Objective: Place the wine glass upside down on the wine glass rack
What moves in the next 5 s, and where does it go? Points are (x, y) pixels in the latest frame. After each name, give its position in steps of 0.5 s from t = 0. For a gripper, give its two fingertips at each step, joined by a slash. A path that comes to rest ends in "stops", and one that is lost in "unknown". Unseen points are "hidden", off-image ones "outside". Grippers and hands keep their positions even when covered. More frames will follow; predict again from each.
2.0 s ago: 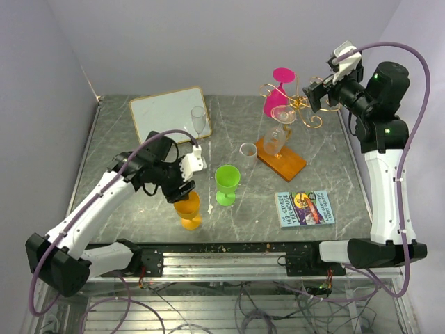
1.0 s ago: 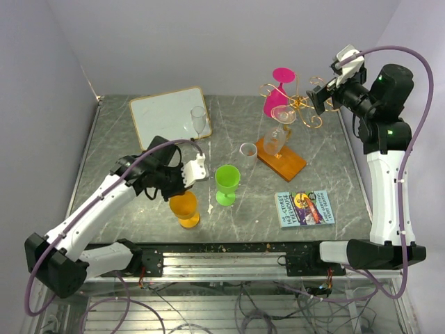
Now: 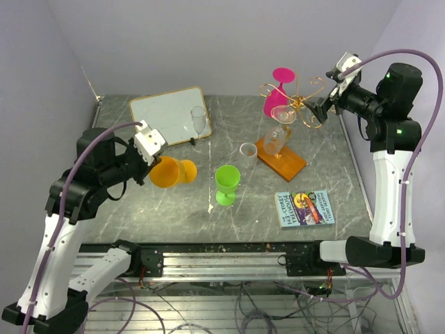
orange plastic wine glass: (172, 172) (191, 133) (204, 100) (205, 92) (203, 92) (203, 92) (204, 93) (203, 94) (208, 94) (233, 89) (285, 69)
robot's left gripper: (161, 159)/(161, 159) (176, 123)/(176, 123) (184, 88)/(184, 88) (183, 80)/(183, 80) (183, 82)/(183, 82) (183, 81)/(183, 81) (184, 83)/(184, 83) (184, 83)/(184, 83) (185, 85)/(186, 85) (165, 86)/(184, 101) (142, 102)/(170, 119)
robot's right gripper: (304, 101)/(326, 74) (292, 91)/(311, 73) (259, 98)/(268, 87) (235, 102)/(240, 93) (233, 94)/(237, 88) (232, 91)/(235, 89) (231, 90)/(234, 89) (230, 92)/(232, 90) (231, 90)/(232, 90) (256, 82)/(257, 81) (316, 58)/(318, 58)

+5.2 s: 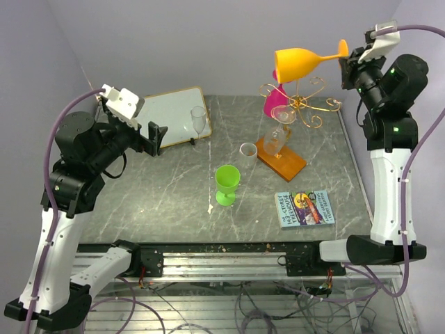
orange plastic wine glass: (304, 61) (339, 59) (344, 62) (327, 77) (318, 75) (312, 79) (311, 86) (310, 89) (306, 92) (306, 96) (310, 98)
robot's left gripper: (139, 110)/(166, 126) (141, 120)/(166, 137) (141, 121)/(166, 139) (143, 121)/(167, 139) (144, 122)/(166, 139) stops
robot's right gripper: (341, 57)/(342, 57) (377, 57)/(378, 56) (376, 57)/(377, 57) (349, 65)/(350, 65) (335, 59)/(335, 58) (324, 60)/(324, 59) (317, 64)/(317, 63) (313, 68)/(313, 67) (308, 70)/(308, 69) (307, 73)/(307, 72) (312, 75)/(312, 74)

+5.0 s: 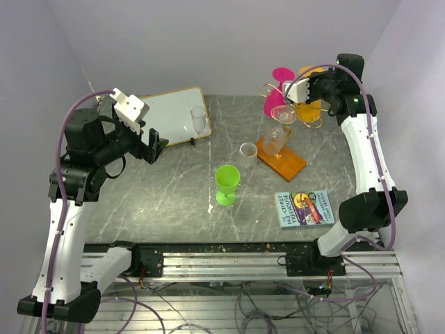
robot's right gripper: (312, 75)/(312, 74) (318, 78)/(319, 77) (323, 75)/(323, 74) (321, 74)/(322, 73) (318, 74)/(319, 73) (316, 77)/(316, 76) (315, 81)/(315, 79) (312, 86)/(314, 79) (312, 88)/(316, 76) (311, 90)/(317, 76) (316, 94)/(330, 77)

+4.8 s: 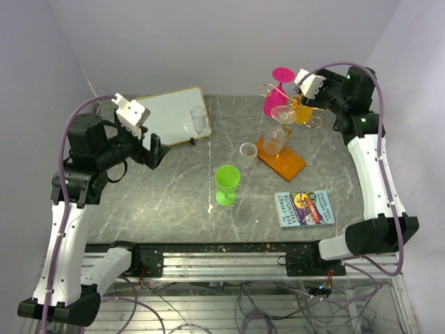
green plastic wine glass: (227, 184) (227, 184) (227, 184) (227, 184) (227, 184) (227, 184) (221, 186) (202, 180) (195, 157) (199, 126) (196, 105)
robot's left gripper: (148, 130)/(170, 146) (159, 135)/(178, 151) (190, 148)/(203, 166) (218, 160)/(225, 176) (229, 168)/(232, 175) (229, 169)/(229, 170) (222, 170)/(222, 170) (197, 164)/(197, 164) (181, 145)/(181, 145) (181, 111)/(181, 111) (176, 91)/(176, 91)
robot's right gripper: (314, 90)/(323, 75) (320, 98)/(338, 80) (317, 101)/(342, 82) (317, 104)/(341, 85) (316, 107)/(339, 89) (315, 109)/(337, 90) (315, 109)/(338, 91) (312, 111)/(333, 93) (297, 110)/(312, 93) (270, 113)/(278, 100) (237, 114)/(243, 106)

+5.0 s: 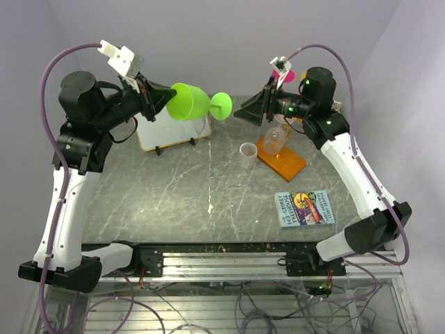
green plastic wine glass: (196, 103) (195, 101) (195, 101) (199, 100) (211, 95) (224, 90) (254, 82) (303, 78) (352, 75) (385, 78) (376, 100)
robot's left gripper: (176, 90)/(176, 90) (176, 88)/(176, 88) (175, 88)/(175, 88) (176, 89)/(176, 89) (176, 89)/(176, 89) (170, 88)/(180, 96) (154, 93)/(176, 111) (153, 117)/(175, 134) (151, 120)/(173, 137) (152, 127)/(173, 142) (154, 129)/(175, 144)
robot's right gripper: (234, 113)/(241, 106) (226, 107)/(231, 103) (221, 107)/(224, 106) (221, 105)/(223, 104) (221, 104)/(222, 104) (232, 96)/(233, 96) (293, 72)/(294, 71) (370, 62)/(372, 62) (413, 71)/(414, 71) (428, 83)/(429, 83) (418, 96)/(419, 96)

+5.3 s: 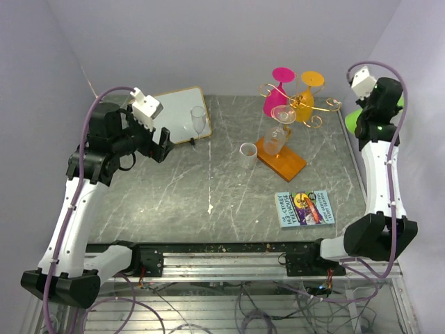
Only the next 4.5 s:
green plastic wine glass: (369, 115) (350, 111) (334, 105) (324, 109) (318, 113) (317, 118) (319, 122) (321, 124) (323, 123) (325, 121)
robot's right gripper: (393, 103)/(394, 103) (375, 83)/(376, 83) (348, 85)/(349, 84) (337, 87)/(337, 86) (329, 91)/(329, 90) (327, 95)/(327, 94) (332, 97)/(332, 96) (336, 103)/(337, 102) (341, 104)/(341, 102) (343, 101)/(343, 100)

